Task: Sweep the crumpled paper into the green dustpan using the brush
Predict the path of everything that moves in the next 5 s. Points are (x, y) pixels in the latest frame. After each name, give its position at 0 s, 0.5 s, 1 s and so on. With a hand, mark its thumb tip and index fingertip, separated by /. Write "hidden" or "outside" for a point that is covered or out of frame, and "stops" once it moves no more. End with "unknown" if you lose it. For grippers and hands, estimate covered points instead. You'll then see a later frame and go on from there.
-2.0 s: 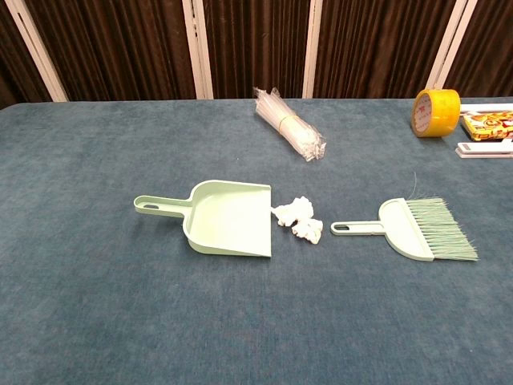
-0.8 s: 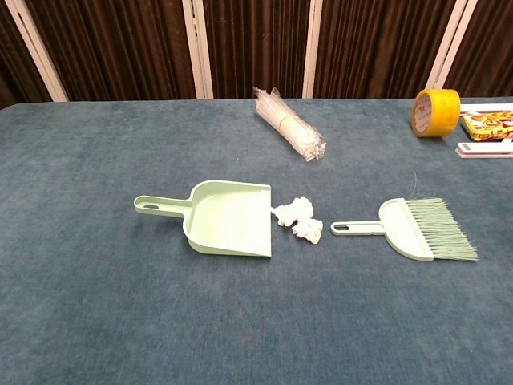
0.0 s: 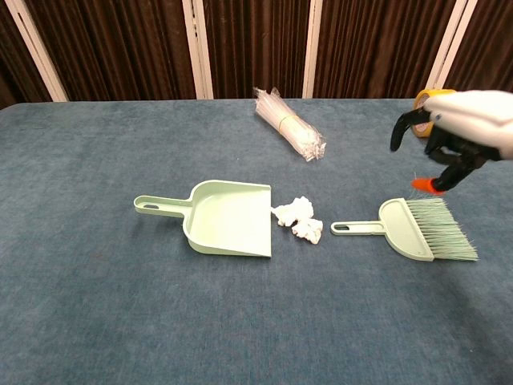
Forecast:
green hand brush: (416, 229) (416, 229) (416, 229) (416, 229) (415, 232) (395, 214) (383, 196) (377, 183) (384, 178) (390, 177) (398, 178)
left robot hand: outside outside outside outside outside outside outside (16, 154)/(48, 99) (89, 182)/(119, 134) (136, 202)/(153, 177) (150, 212)/(162, 194)
right robot hand: (413, 183)/(394, 149) (377, 222)/(366, 199) (373, 235)/(364, 213) (369, 240)/(361, 219) (363, 239)/(360, 221) (356, 205)/(355, 186) (361, 172)/(359, 156) (370, 150)/(368, 142) (378, 131)/(375, 140) (386, 128)/(383, 139) (394, 129)/(392, 139)

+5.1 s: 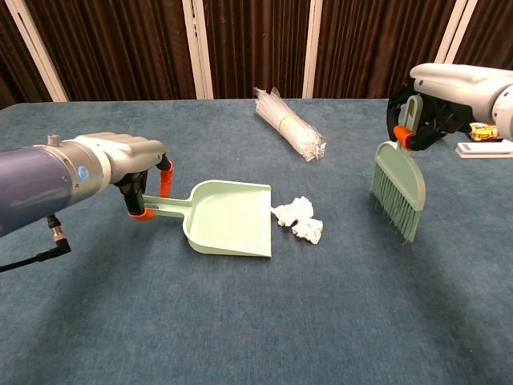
green dustpan: (220, 217) (224, 221) (233, 222) (245, 225) (248, 226) (250, 227) (255, 230) (262, 233) (253, 230) stops
green hand brush: (400, 178) (399, 181) (382, 187) (347, 198) (302, 185) (335, 186) (329, 199) (281, 209) (320, 168) (358, 153) (438, 141)
crumpled white paper: (293, 211) (295, 211) (299, 210) (296, 210) (261, 219) (254, 223) (251, 224) (246, 225) (240, 222) (237, 228) (237, 228)
crumpled white paper: (309, 230) (309, 230) (313, 229) (311, 227) (282, 234) (278, 237) (266, 243) (247, 251) (238, 249) (240, 253) (240, 253)
left robot hand: (152, 214)/(163, 197) (164, 215)/(173, 201) (172, 214)/(181, 200) (183, 218)/(192, 204) (187, 220)/(195, 205) (189, 221)/(196, 206) (193, 223)/(200, 208) (200, 225)/(207, 210) (190, 226)/(197, 211) (178, 227)/(200, 168) (105, 163)/(131, 96)
right robot hand: (396, 129)/(394, 140) (395, 133)/(392, 143) (376, 138)/(373, 149) (336, 148)/(334, 158) (302, 124)/(299, 137) (336, 126)/(332, 139) (328, 140)/(325, 154) (281, 144)/(277, 160) (325, 107)/(321, 122) (366, 95)/(362, 110) (442, 92)/(439, 106)

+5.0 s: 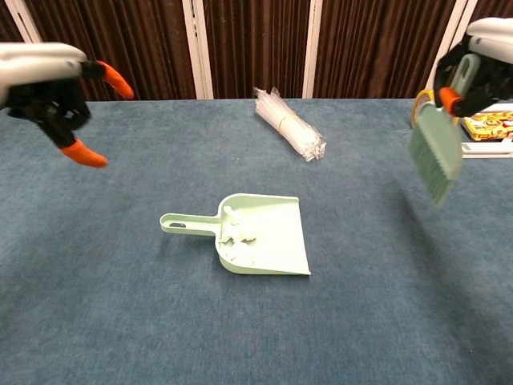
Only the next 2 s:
green hand brush: (438, 141) (489, 185) (481, 219) (432, 244) (432, 244)
right robot hand: (442, 92)/(439, 106) (488, 135)/(469, 92) (489, 171)/(468, 95) (511, 164)/(486, 75) outside

